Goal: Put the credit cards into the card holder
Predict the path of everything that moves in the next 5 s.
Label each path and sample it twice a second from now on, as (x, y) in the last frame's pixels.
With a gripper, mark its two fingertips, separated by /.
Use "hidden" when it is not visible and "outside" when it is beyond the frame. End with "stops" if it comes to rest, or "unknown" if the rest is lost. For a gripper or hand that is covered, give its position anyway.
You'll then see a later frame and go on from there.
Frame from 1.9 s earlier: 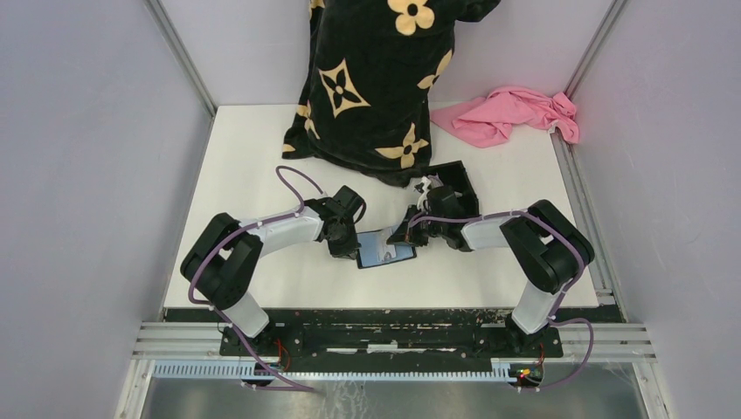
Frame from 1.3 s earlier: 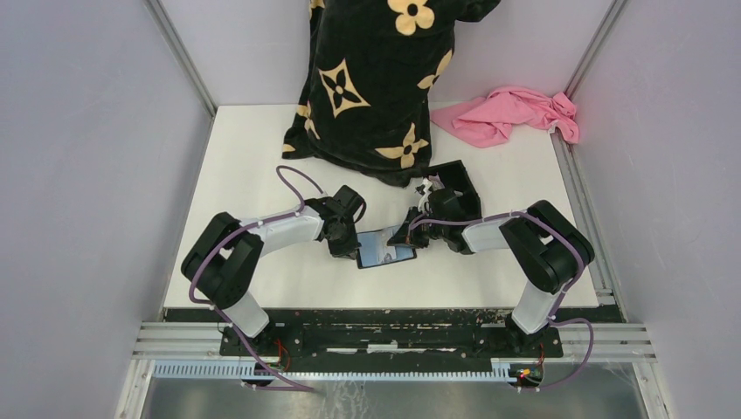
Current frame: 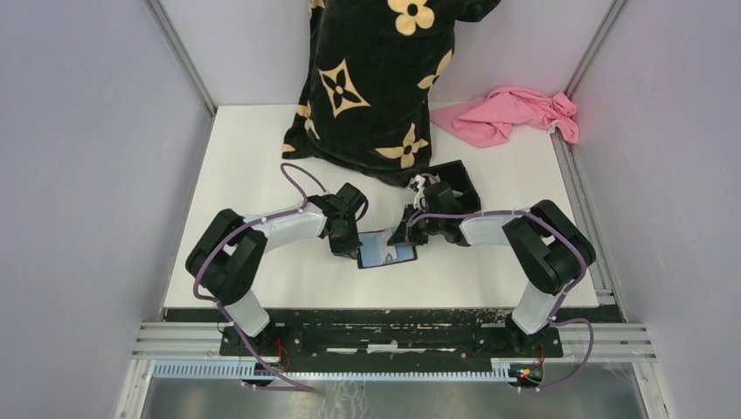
robot's right gripper: (389, 243)/(389, 243) (387, 244)/(387, 244) (379, 246)/(386, 246) (373, 247)/(385, 247) (369, 250)/(384, 247) (363, 252)/(384, 248) (363, 252)/(384, 248) (364, 252)/(384, 248) stops

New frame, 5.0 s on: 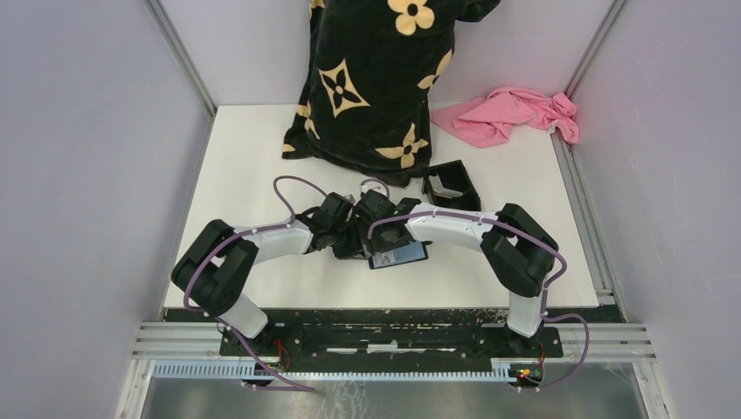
black credit card: hidden hidden hidden hidden hidden hidden hidden hidden (437, 185) (434, 192) (425, 214)
black box of cards: (450, 190) (451, 191) (453, 201) (453, 201) (453, 201) (452, 201) (450, 201) (450, 201) (441, 199) stops
robot's left gripper: (366, 256)/(366, 256) (348, 252)/(356, 250) (340, 240)/(353, 236) (338, 239)/(355, 234) (333, 240)/(362, 232) (335, 239)/(363, 231) (337, 238)/(364, 230) (340, 240)/(366, 231) (341, 241)/(366, 232) (345, 234)/(370, 225) (362, 214)/(384, 210)
robot's right gripper: (370, 253)/(391, 246) (366, 241)/(389, 232) (401, 186)/(427, 181) (428, 170)/(453, 169) (436, 175)/(459, 175) (436, 180)/(450, 181) (435, 180)/(445, 181) (440, 181)/(442, 181) (448, 176)/(448, 176) (455, 173)/(455, 173) (430, 215)/(430, 215)

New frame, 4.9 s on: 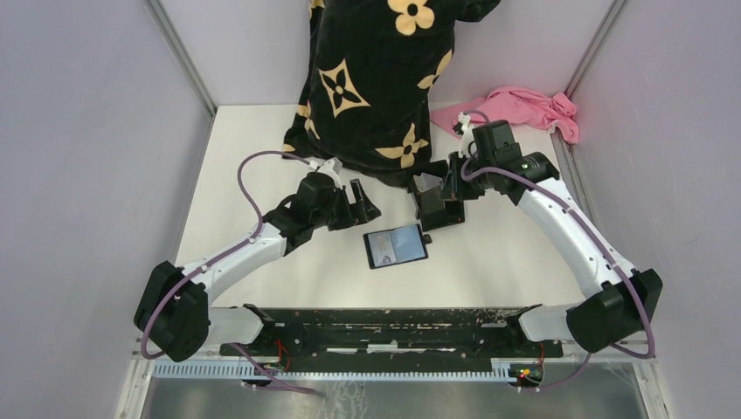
black credit card: (432, 200) (405, 250) (393, 255) (383, 257) (383, 249) (370, 240) (367, 248) (380, 251) (386, 247) stops
robot's left gripper: (356, 218)/(379, 213) (382, 219)/(396, 221) (387, 244)/(393, 246) (390, 250)/(390, 250) (387, 244)/(387, 244) (370, 233)/(370, 233) (366, 242)/(366, 242) (382, 245)/(382, 245) (387, 239)/(387, 239) (389, 236)/(389, 236) (385, 240)/(385, 240)
robot's right gripper: (440, 196)/(440, 196) (416, 243)/(416, 243) (406, 246)/(406, 246) (398, 245)/(398, 245) (404, 229)/(416, 229) (446, 173)/(474, 170) (435, 187)/(451, 185) (436, 219)/(469, 215) (436, 238)/(469, 232) (433, 241)/(465, 236) (432, 242)/(463, 237)

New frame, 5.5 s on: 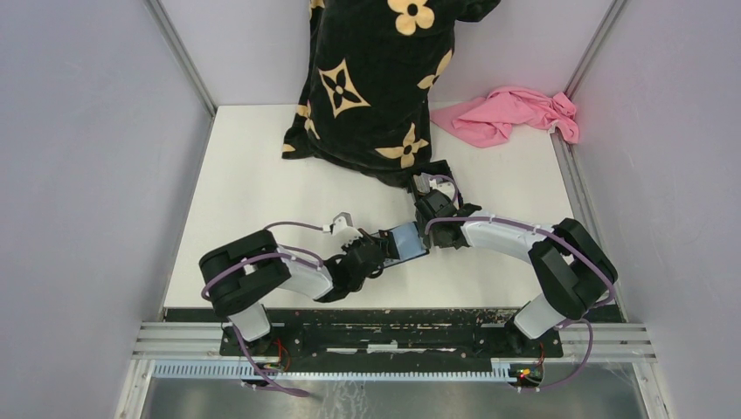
black card holder with blue sleeves: (396, 245) (395, 244) (395, 244) (394, 244) (391, 243) (387, 241) (385, 240) stops
robot's right gripper: (431, 242)/(462, 237) (428, 240)/(459, 236) (427, 239)/(458, 236) (426, 239)/(457, 236) (423, 238)/(454, 236) (419, 236)/(449, 235) stops

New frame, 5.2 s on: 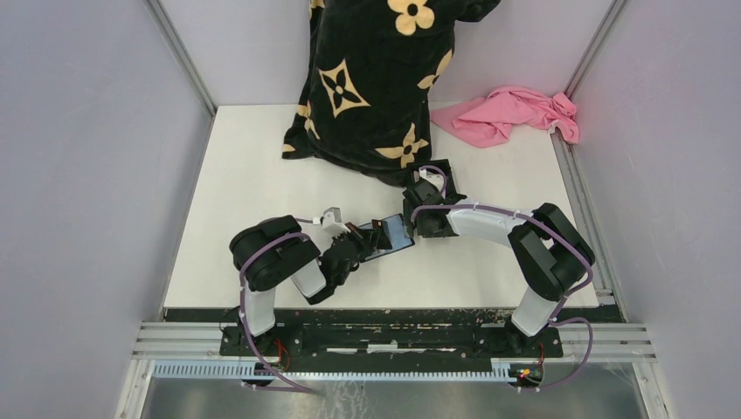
black card holder with blue sleeves: (382, 237) (382, 236) (382, 235) (382, 234) (382, 237) (383, 241) (383, 245) (382, 247) (381, 249) stops
black credit card: (379, 236) (379, 235) (379, 234) (379, 233) (381, 236) (382, 240) (382, 243) (381, 245) (379, 247) stops
robot's left gripper: (380, 229)/(380, 229) (380, 229)/(380, 229) (381, 226)/(381, 226) (383, 225)/(383, 225) (383, 229)/(383, 229) (381, 236)/(381, 236) (379, 240)/(379, 240) (379, 244)/(379, 244) (376, 245)/(376, 245) (375, 248)/(375, 248) (372, 251)/(372, 251)

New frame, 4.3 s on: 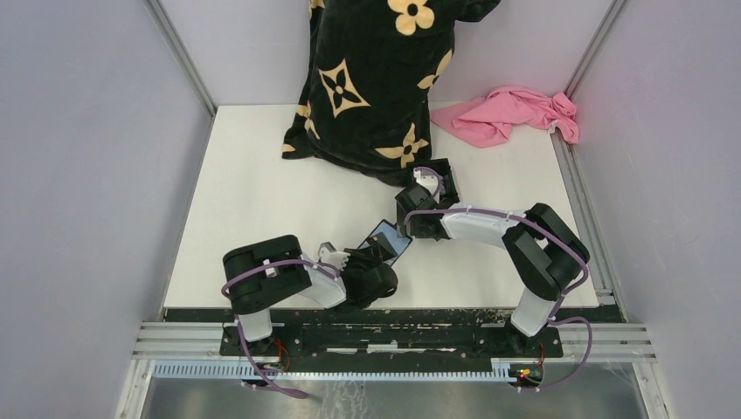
black card holder with blue sleeves: (380, 250) (378, 252) (376, 254) (373, 256) (371, 257) (370, 259) (372, 261) (374, 265) stops
robot's left gripper: (375, 248)/(375, 248) (373, 251)/(373, 251) (368, 253)/(368, 253) (368, 256)/(371, 251) (366, 261)/(373, 251) (366, 262)/(374, 252) (367, 263)/(374, 255) (366, 269)/(374, 262) (366, 270)/(375, 263) (370, 268)/(372, 266) (367, 271)/(378, 263)
robot's right gripper: (407, 235)/(437, 234) (404, 237)/(434, 235) (399, 240)/(429, 239) (397, 242)/(428, 241) (394, 248)/(424, 245) (395, 254)/(426, 250) (398, 262)/(429, 257) (403, 267)/(434, 261) stops

